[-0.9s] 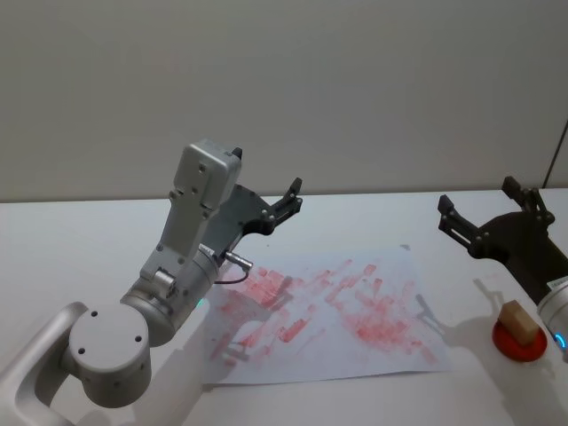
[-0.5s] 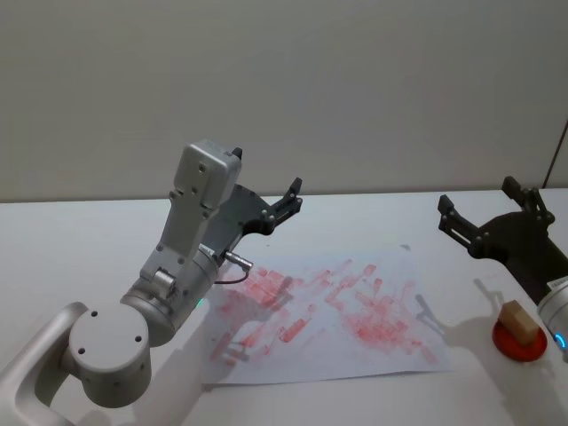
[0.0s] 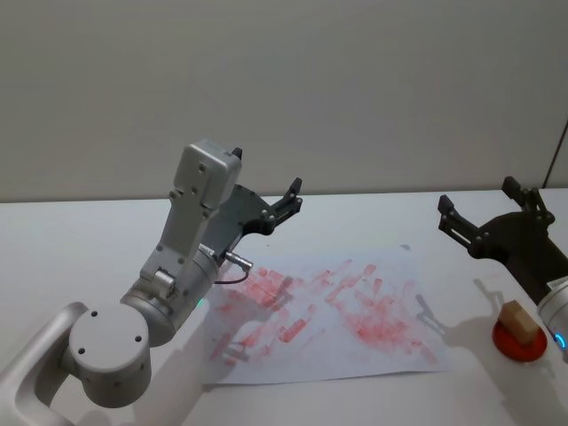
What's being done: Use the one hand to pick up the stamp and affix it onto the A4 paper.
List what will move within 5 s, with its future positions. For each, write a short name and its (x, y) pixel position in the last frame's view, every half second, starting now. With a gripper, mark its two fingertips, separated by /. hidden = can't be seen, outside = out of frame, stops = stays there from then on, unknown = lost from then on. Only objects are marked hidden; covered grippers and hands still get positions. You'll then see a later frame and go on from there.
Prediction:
wooden stamp: (518, 323) (518, 323) (518, 323) (518, 323) (518, 323) (518, 323) (518, 323) (515, 314) (494, 291) (441, 264) (406, 289)
robot's right gripper: (443, 203)/(503, 185) (443, 204)/(503, 185) (485, 229)/(547, 213) (521, 287)/outside (516, 326)/outside (501, 337)/(556, 317) (505, 335)/(538, 322) (515, 332)/(527, 327) (496, 302)/(509, 297) (440, 276)/(451, 270) (406, 299)/(416, 292)

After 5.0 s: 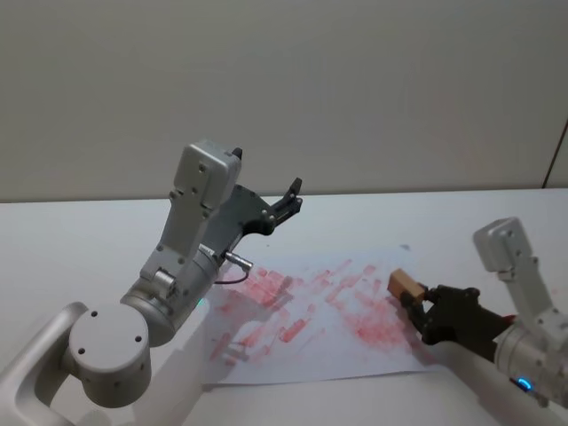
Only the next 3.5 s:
wooden stamp: (406, 289) (393, 297) (411, 260) (454, 241) (525, 292) (543, 321) (541, 326) (537, 328)
robot's right gripper: (406, 299)/(416, 292) (394, 310)/(403, 303) (392, 280)/(401, 273) (450, 248)/(461, 242) (523, 302)/(536, 297) (542, 336)/(554, 331) (529, 333)/(541, 328) (512, 335)/(544, 320)

